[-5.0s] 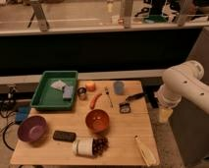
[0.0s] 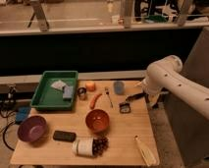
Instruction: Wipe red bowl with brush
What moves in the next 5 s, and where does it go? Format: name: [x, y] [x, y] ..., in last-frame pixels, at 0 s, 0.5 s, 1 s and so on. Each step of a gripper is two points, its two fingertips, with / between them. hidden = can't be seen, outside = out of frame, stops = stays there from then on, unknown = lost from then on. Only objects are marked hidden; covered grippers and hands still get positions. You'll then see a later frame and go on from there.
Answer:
robot gripper: [134, 86]/[151, 107] [134, 86]/[151, 106] [134, 86]/[150, 106] [133, 86]/[150, 106] [133, 86]/[150, 105] [133, 86]/[149, 105] [132, 87]/[149, 104] [132, 87]/[148, 104] [132, 87]/[148, 103] stops

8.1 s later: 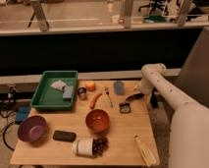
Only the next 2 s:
robot gripper: [130, 92]/[147, 105] [129, 92]/[146, 106] [127, 93]/[144, 106] [126, 93]/[143, 106] [126, 94]/[142, 107]

